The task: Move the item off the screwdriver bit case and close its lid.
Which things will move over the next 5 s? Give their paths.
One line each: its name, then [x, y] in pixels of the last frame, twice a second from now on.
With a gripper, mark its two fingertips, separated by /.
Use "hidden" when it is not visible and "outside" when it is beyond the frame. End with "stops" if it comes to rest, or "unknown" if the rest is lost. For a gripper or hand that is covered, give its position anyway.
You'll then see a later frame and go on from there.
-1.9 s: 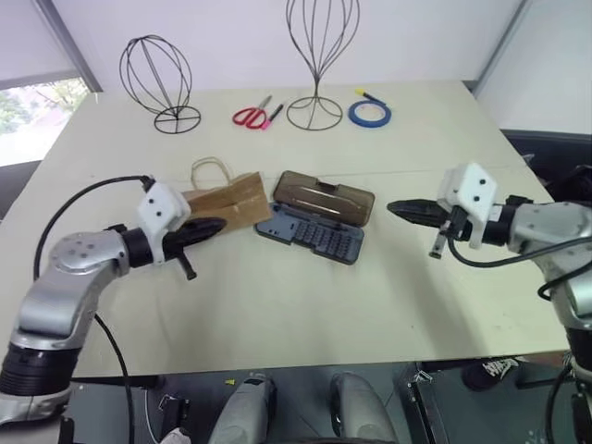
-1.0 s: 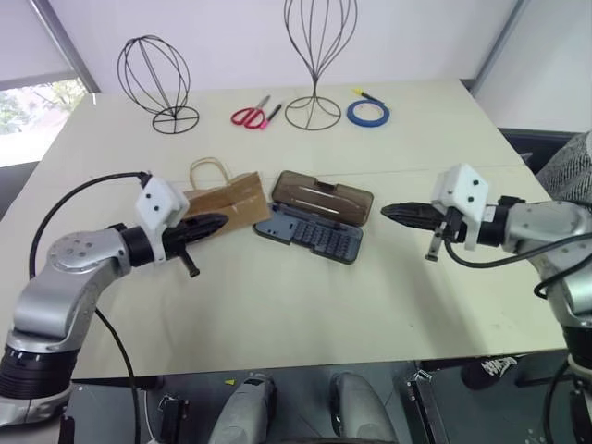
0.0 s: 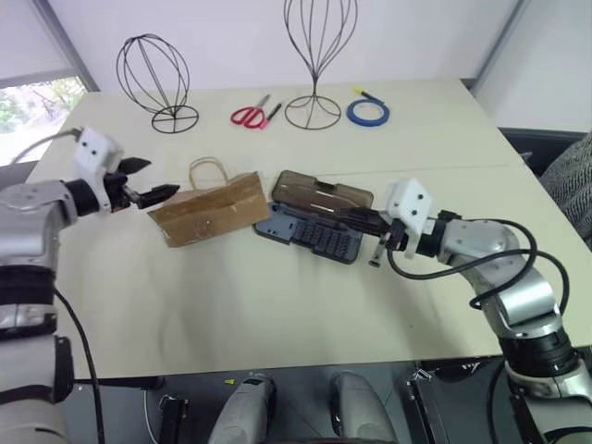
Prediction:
brown paper bag: [212, 208] [212, 208] [212, 208] [212, 206] [155, 170] [94, 170] [93, 183] [86, 187] stops
left gripper: [152, 162]/[180, 187] [166, 179]/[185, 197] [180, 197]/[190, 207] [191, 210]/[192, 214] [134, 185]/[136, 188] [80, 187]/[83, 189] [55, 181]/[100, 191] [125, 126]/[168, 144] [211, 201]/[238, 227] [228, 214]/[250, 242] [231, 210]/[253, 239]
right gripper: [335, 213]/[335, 216] [333, 211]/[333, 214] [330, 209]/[330, 213] [328, 208]/[328, 212] [327, 209]/[327, 213] [321, 209]/[321, 213] [319, 209]/[319, 213] [319, 211]/[319, 215] [330, 199]/[329, 204] [358, 160]/[339, 187] [366, 153]/[350, 181]

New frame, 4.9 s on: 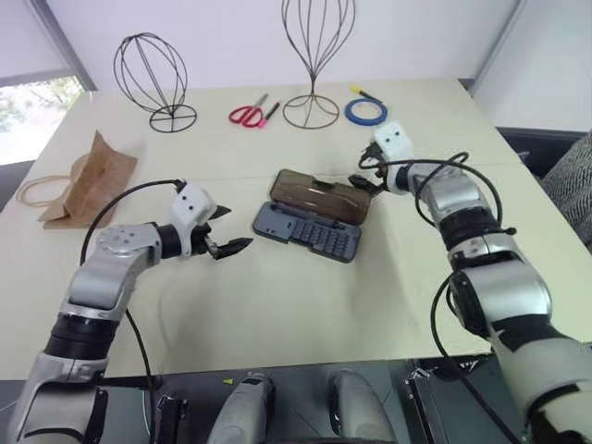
screwdriver bit case with translucent lid: [314, 216] [307, 219] [305, 219] [304, 219] [300, 225] [299, 224] [300, 224] [318, 252] [314, 253] [310, 255] [309, 250]
left gripper: [231, 210]/[253, 239] [231, 210]/[253, 239] [231, 208]/[252, 238] [231, 207]/[251, 237] [230, 199]/[253, 228] [224, 188]/[249, 216] [222, 189]/[248, 216] [220, 187]/[247, 214] stops
right gripper: [365, 151]/[349, 178] [368, 161]/[354, 192] [363, 170]/[351, 201] [357, 179]/[348, 209] [352, 182]/[345, 215] [346, 184]/[340, 210] [336, 205]/[332, 213] [339, 206]/[335, 214] [340, 212]/[337, 218] [342, 217]/[339, 223] [344, 217]/[342, 223]

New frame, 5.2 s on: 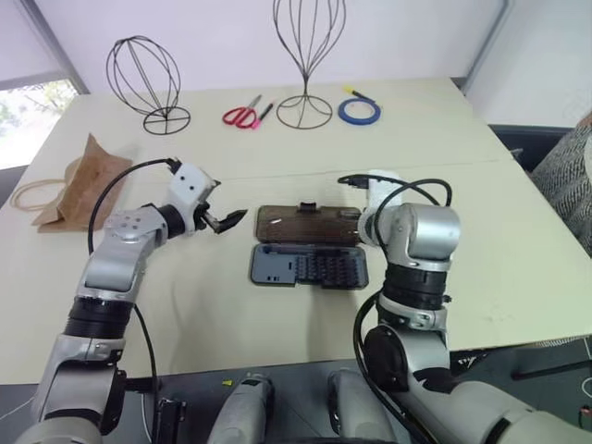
screwdriver bit case with translucent lid: [309, 247] [283, 272] [288, 278] [293, 286] [299, 293] stops
left gripper: [221, 182]/[248, 210] [222, 179]/[249, 207] [223, 179]/[249, 207] [223, 180]/[249, 208] [224, 180]/[250, 208] [224, 180]/[250, 208] [231, 186]/[258, 213] [249, 212]/[273, 243] [258, 233]/[276, 270] [266, 242]/[282, 282] [266, 233]/[283, 272]
right gripper: [346, 216]/[343, 221] [312, 227]/[310, 231] [317, 231]/[315, 236] [324, 237]/[322, 242] [331, 242]/[329, 248] [343, 229]/[329, 248] [354, 162]/[334, 197] [347, 178]/[322, 206] [343, 187]/[317, 210] stops

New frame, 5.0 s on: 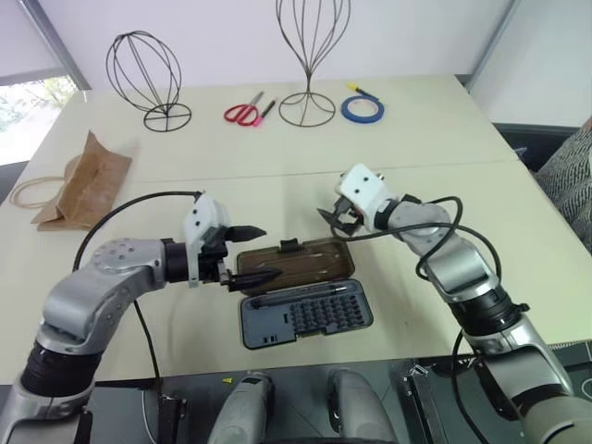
left gripper: [266, 233]/[283, 272] [273, 231]/[290, 269] [276, 232]/[282, 243] [279, 266]/[279, 270] [275, 291]/[275, 295] [275, 306]/[275, 310] [275, 322]/[275, 326] [275, 321]/[275, 325] [274, 319]/[274, 323] [276, 318]/[276, 322] [277, 311]/[277, 314]
right gripper: [340, 185]/[316, 209] [344, 184]/[319, 207] [341, 184]/[315, 207] [342, 189]/[317, 212] [339, 194]/[318, 221] [335, 199]/[321, 230] [330, 204]/[323, 239] [323, 221]/[310, 242] [311, 237]/[306, 243] [313, 237]/[308, 243] [316, 234]/[312, 242]

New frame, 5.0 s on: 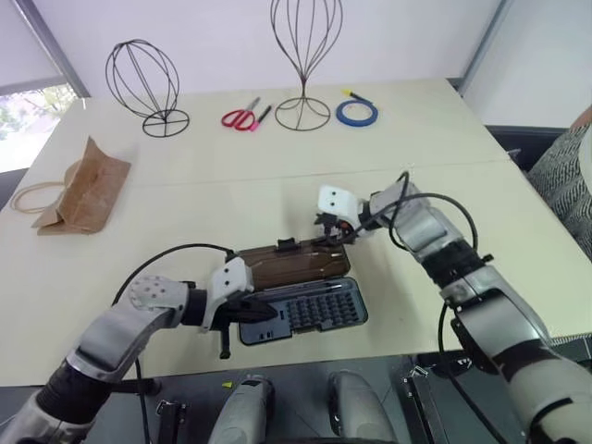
screwdriver bit case with translucent lid: [298, 290] [294, 288] [287, 276] [284, 253] [281, 257] [279, 261] [278, 265] [277, 263] [278, 263] [279, 268] [280, 278]
left gripper: [277, 311]/[277, 314] [278, 307]/[278, 311] [274, 294]/[274, 297] [270, 248]/[270, 252] [255, 233]/[255, 236] [239, 217]/[240, 220] [233, 225]/[234, 228] [231, 228]/[232, 230] [235, 231]/[236, 234] [235, 241]/[236, 244] [240, 241]/[240, 244]
right gripper: [316, 234]/[312, 242] [312, 234]/[310, 241] [312, 230]/[310, 235] [311, 207]/[311, 212] [308, 210]/[308, 215] [304, 214]/[305, 218] [302, 216]/[303, 220] [300, 206]/[302, 223] [314, 172]/[306, 218] [328, 140]/[309, 182] [329, 156]/[310, 195]

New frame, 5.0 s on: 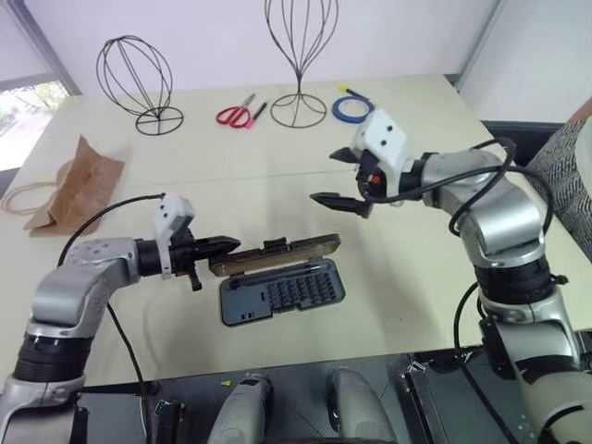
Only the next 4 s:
screwdriver bit case with translucent lid: [280, 278] [285, 290] stops
left gripper: [240, 241]/[240, 244] [241, 286]/[241, 289] [249, 243]/[249, 246] [273, 242]/[273, 245] [285, 251]/[284, 253] [291, 253]/[290, 257] [287, 258]/[286, 261] [282, 257]/[281, 259] [254, 236]/[253, 239]
right gripper: [329, 156]/[310, 195] [328, 168]/[310, 204] [312, 230]/[310, 241] [287, 313]/[287, 316] [276, 317]/[276, 321] [279, 307]/[279, 311] [281, 306]/[281, 309] [292, 298]/[292, 301] [325, 264]/[324, 267]

